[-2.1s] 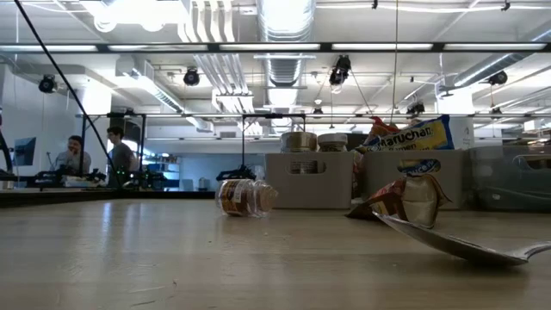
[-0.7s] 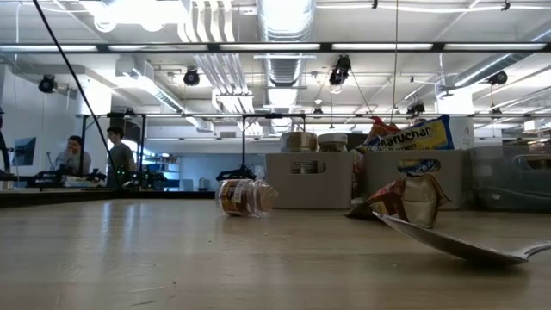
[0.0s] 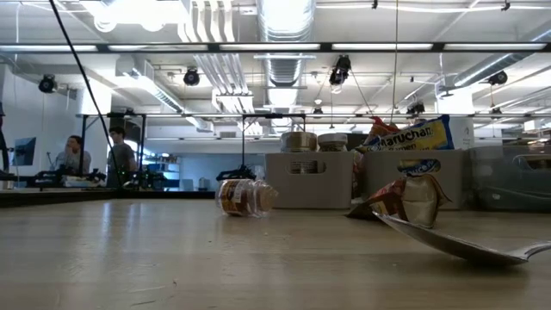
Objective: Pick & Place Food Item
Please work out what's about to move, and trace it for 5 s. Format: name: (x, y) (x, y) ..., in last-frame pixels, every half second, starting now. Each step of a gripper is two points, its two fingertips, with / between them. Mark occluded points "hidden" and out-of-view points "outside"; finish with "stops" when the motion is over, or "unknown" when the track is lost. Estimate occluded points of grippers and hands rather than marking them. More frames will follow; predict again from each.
small clear jar: hidden hidden hidden hidden hidden (278, 73) (285, 105) hidden hidden hidden hidden
robot's left gripper: outside outside outside outside outside (268, 43)/(273, 30) (282, 104)/(289, 98) (293, 137)/(299, 130) (290, 167)/(295, 162) (287, 179)/(293, 175) (285, 181)/(290, 177)

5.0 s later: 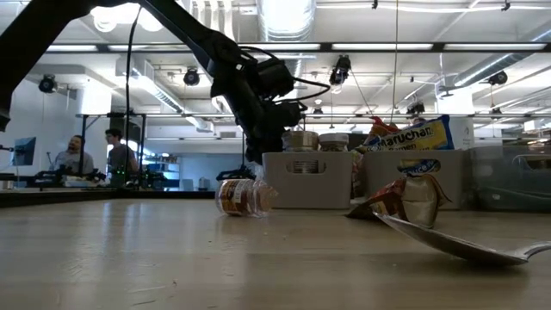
spice jar with yellow-brown label: (246, 198) (246, 198) (246, 198) (246, 198) (246, 198) (246, 198) (246, 198) (247, 198) (247, 198) (249, 158) (253, 91)
robot's left gripper: (285, 181)/(290, 177) (278, 179)/(283, 175) (274, 181)/(284, 173) (266, 147)/(270, 138) (259, 102)/(233, 90) (258, 145)/(235, 135) (247, 176)/(219, 178) (240, 197)/(214, 205) (247, 196)/(231, 200) (243, 198)/(234, 202) (240, 199)/(235, 197)

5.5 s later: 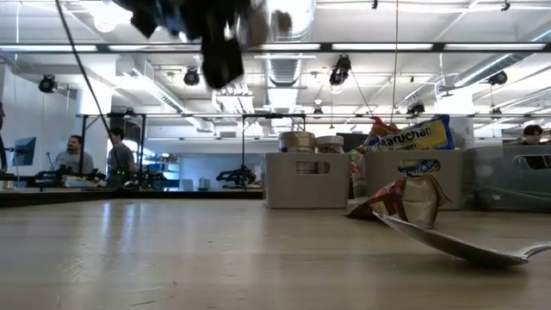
robot's left gripper: (255, 52)/(250, 22) outside outside outside outside outside outside outside outside outside outside

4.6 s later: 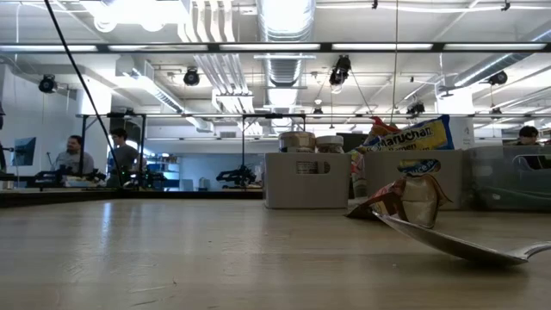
robot's left gripper: outside outside outside outside outside outside (177, 19)/outside (178, 22)/outside stops
robot's right gripper: outside outside outside outside outside (293, 61)/(303, 71) (299, 127)/(308, 131) (296, 134)/(311, 137) (297, 147)/(312, 149) (297, 158)/(312, 161) (302, 174)/(319, 176)

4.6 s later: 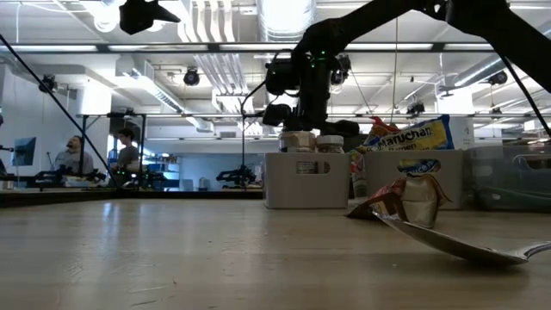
robot's left gripper: (180, 23)/outside (180, 23)/outside (180, 24)/outside (180, 24)/outside (180, 24)/outside (180, 24)/outside (175, 29)/outside (180, 32)/outside (182, 36)/outside (177, 34)/outside (167, 39)/outside
robot's right gripper: (297, 162)/(313, 165) (301, 176)/(317, 178) (300, 179)/(317, 182) (297, 179)/(321, 183) (293, 177)/(324, 183) (286, 142)/(314, 149) (316, 82)/(343, 91) (415, 7)/(432, 36) outside outside/(534, 162) outside/(549, 243)

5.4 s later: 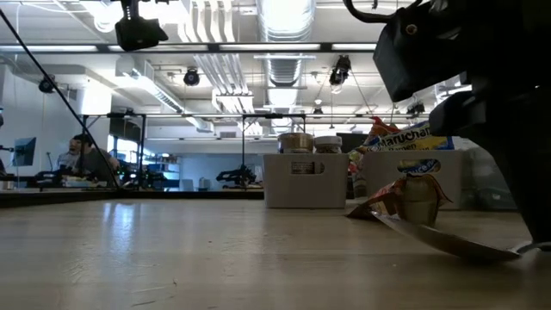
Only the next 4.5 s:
metal spoon: (488, 245) (475, 140) (483, 102) (505, 108) (527, 115) (521, 145) (515, 167) hidden hidden hidden
robot's left gripper: (164, 41)/outside (160, 43)/outside (159, 40)/outside (157, 33)/outside (153, 26)/outside stops
robot's right gripper: outside/(549, 250) (548, 203)/(544, 203) (455, 40)/(456, 42) (456, 71)/(459, 72) (482, 118)/(484, 118) (491, 146)/(493, 146) (485, 161)/(488, 161) (486, 178)/(489, 177) (485, 182)/(495, 179) (480, 181)/(501, 177)

